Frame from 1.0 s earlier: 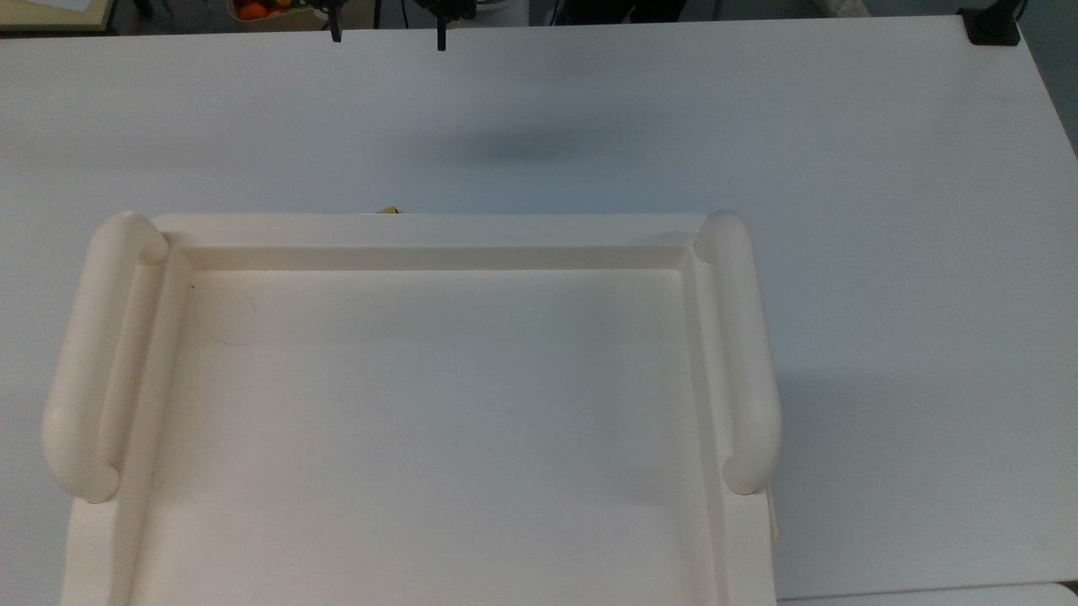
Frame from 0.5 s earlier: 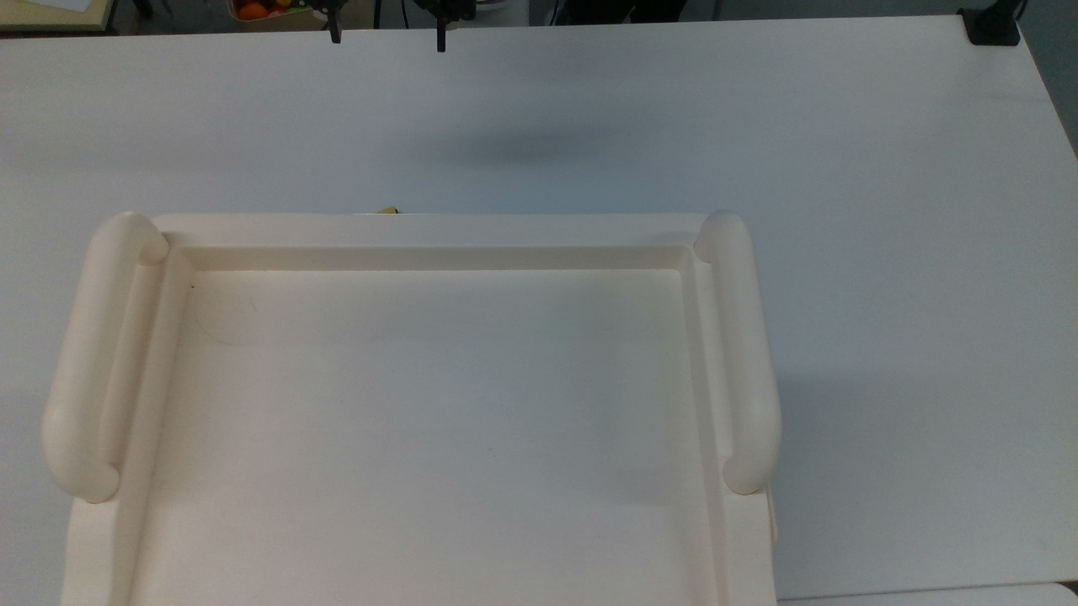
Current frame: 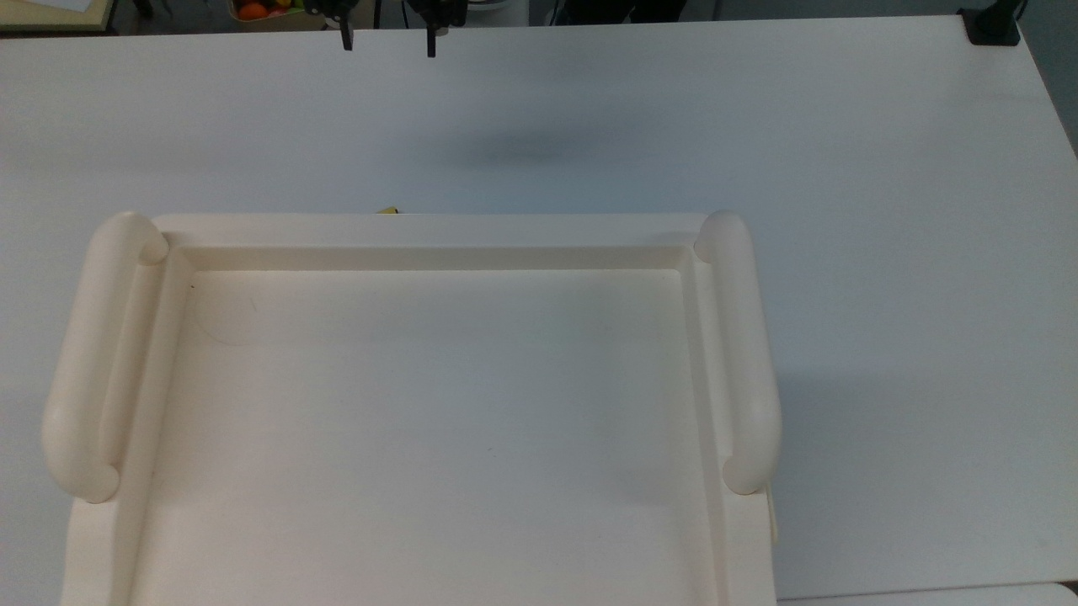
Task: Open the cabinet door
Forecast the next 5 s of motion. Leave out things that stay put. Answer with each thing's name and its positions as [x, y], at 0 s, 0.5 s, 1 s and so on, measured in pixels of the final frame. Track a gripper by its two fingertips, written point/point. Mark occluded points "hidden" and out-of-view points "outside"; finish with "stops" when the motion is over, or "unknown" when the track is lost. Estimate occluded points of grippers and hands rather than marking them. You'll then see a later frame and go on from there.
white wooden cabinet door: hidden hidden hidden hidden hidden hidden hidden hidden [440, 253] [437, 246] [418, 221]
gripper: [357, 47]/[435, 54] [397, 66]/[409, 66] [408, 112]/[507, 120] [508, 168]/[621, 170] [535, 262]/[645, 264] [583, 300]/[634, 302] [602, 289]/[620, 290] [580, 233]/[618, 237] [542, 135]/[647, 146] [577, 138]/[699, 138] [578, 189]/[693, 190]

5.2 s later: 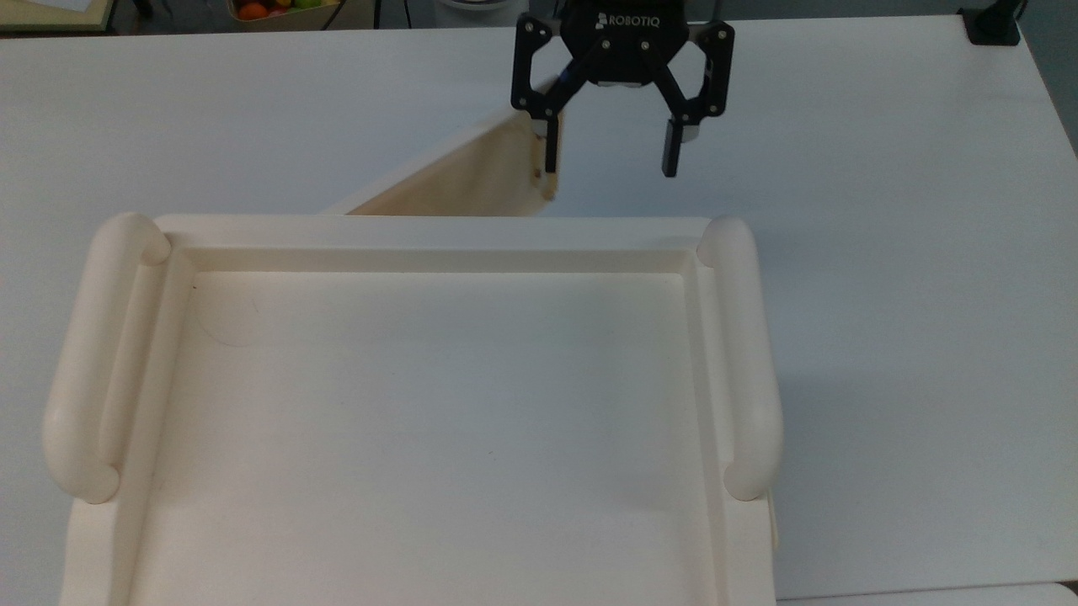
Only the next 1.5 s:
white wooden cabinet door: [411, 212] [330, 172] [266, 164] [229, 173]
gripper: [555, 168]/[664, 173] [514, 109]/[615, 118] [418, 97]/[511, 105] [392, 75]/[481, 86]

